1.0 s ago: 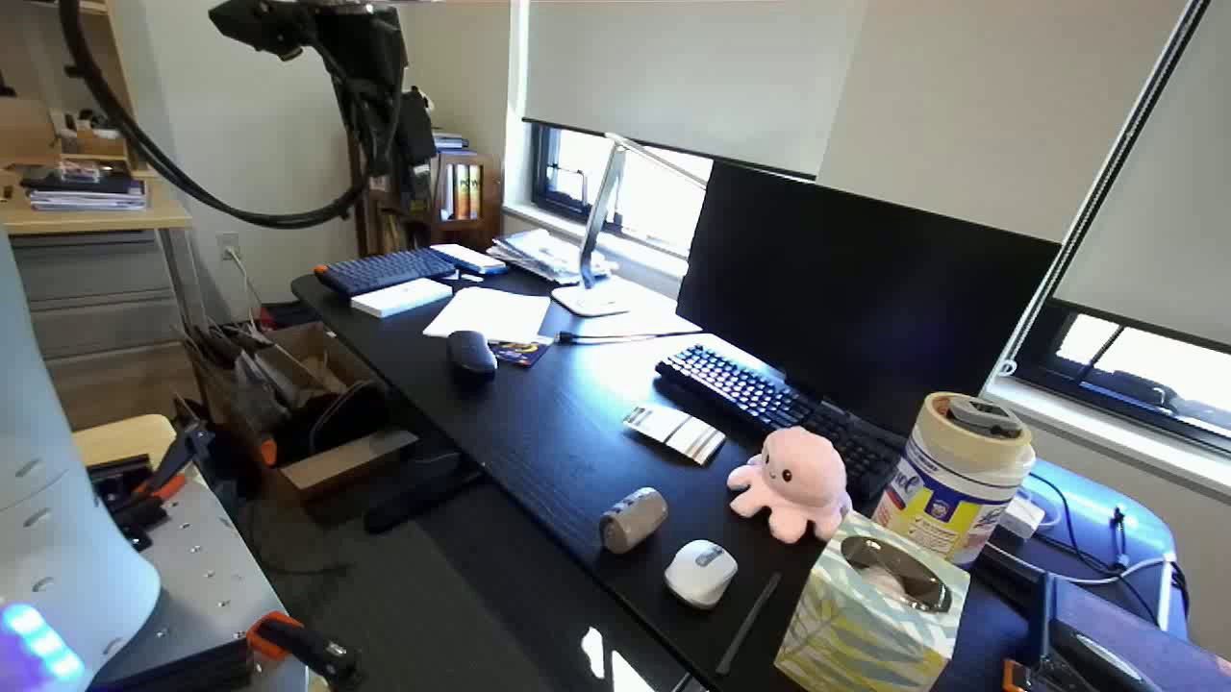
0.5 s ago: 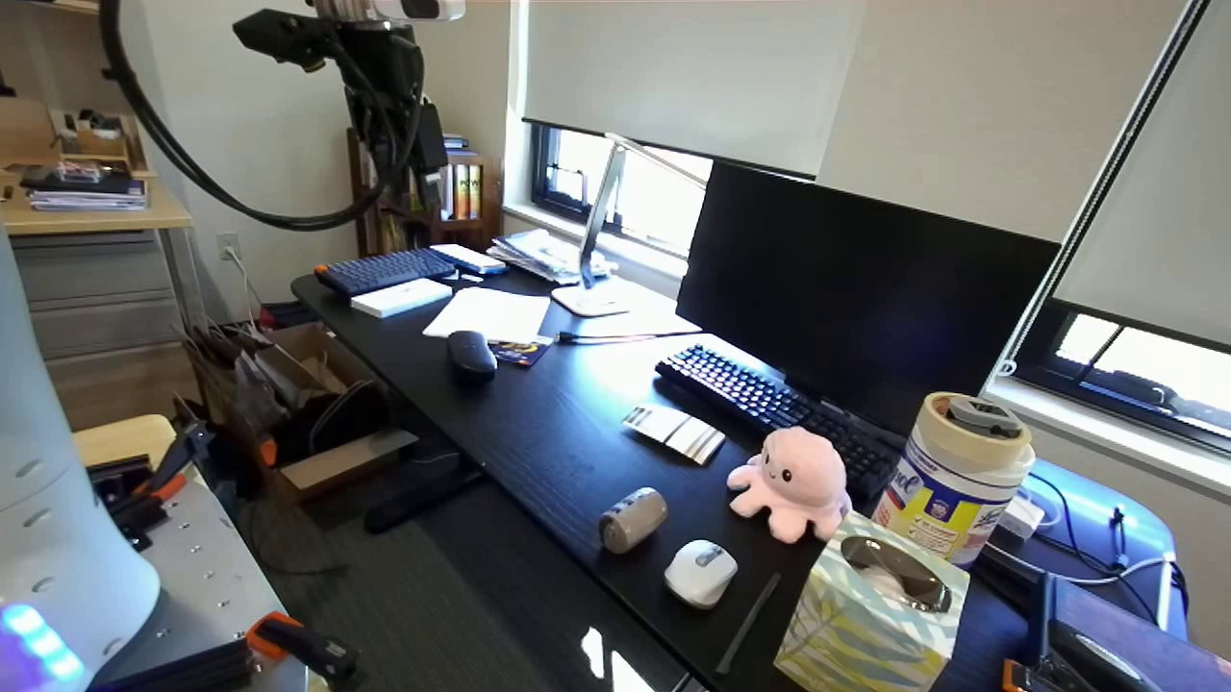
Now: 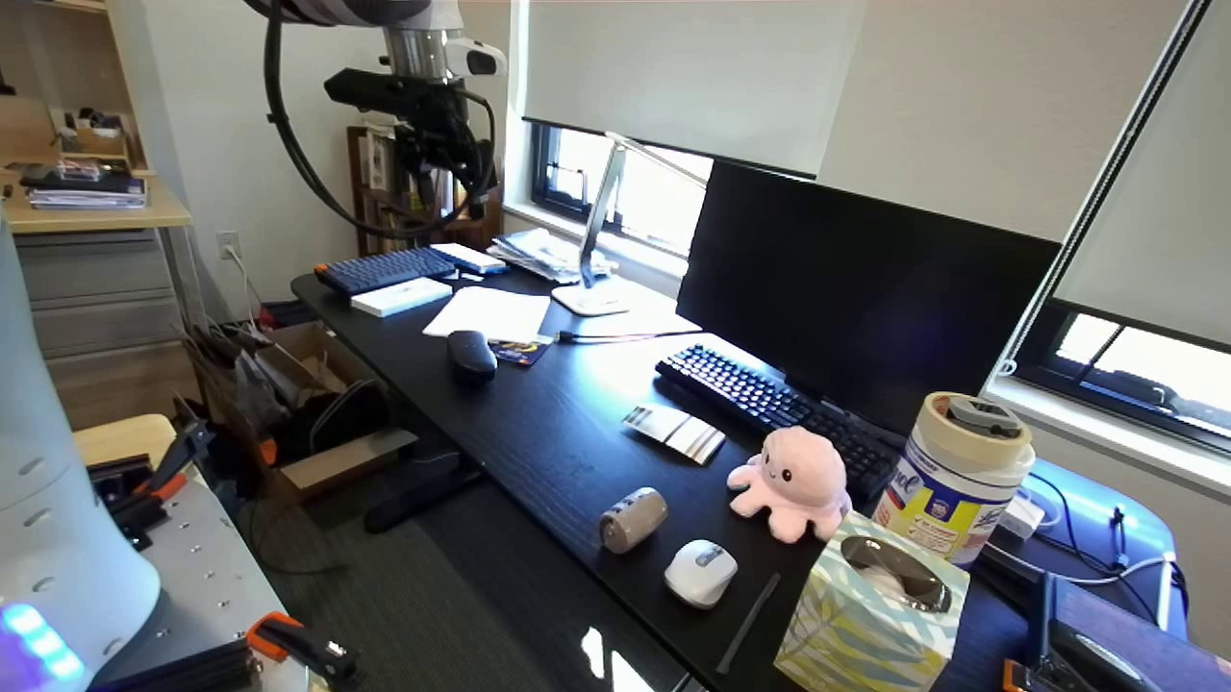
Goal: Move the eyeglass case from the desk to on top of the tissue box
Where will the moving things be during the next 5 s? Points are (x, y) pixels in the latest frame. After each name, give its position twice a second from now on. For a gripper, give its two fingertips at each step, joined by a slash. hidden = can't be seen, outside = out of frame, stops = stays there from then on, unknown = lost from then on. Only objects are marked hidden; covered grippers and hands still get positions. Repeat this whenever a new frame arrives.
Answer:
black eyeglass case: (471, 356) (471, 356) (471, 356) (471, 356) (471, 356) (471, 356) (471, 356) (481, 355) (500, 351) (532, 345) (591, 344)
gripper: (476, 220)/(431, 207) (472, 264)/(422, 258) (470, 269)/(420, 263) (464, 309)/(416, 300) (491, 336)/(445, 330) (492, 352)/(445, 349) (492, 355)/(455, 353) (502, 355)/(464, 351) (524, 354)/(487, 340) (557, 348)/(522, 326) (648, 352)/(614, 321)

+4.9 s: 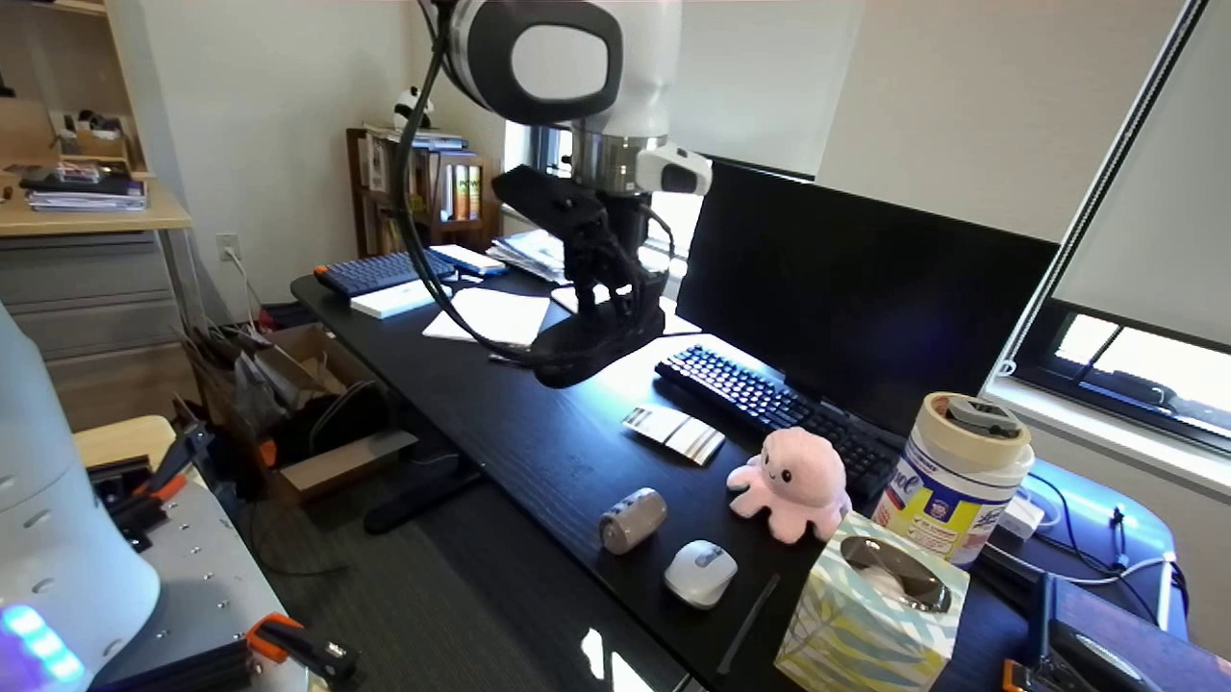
black eyeglass case: (585, 344) (612, 344) (688, 376) (809, 441) (881, 513) (903, 544) (917, 569) (923, 579) stops
gripper: (624, 350)/(589, 322) (650, 350)/(617, 317) (741, 381)/(696, 352) (868, 443)/(799, 411) (935, 516)/(847, 480) (965, 560)/(875, 522) (962, 574)/(876, 533) (1012, 563)/(895, 514) (1032, 481)/(913, 427) (862, 341)/(774, 305) (692, 285)/(631, 273)

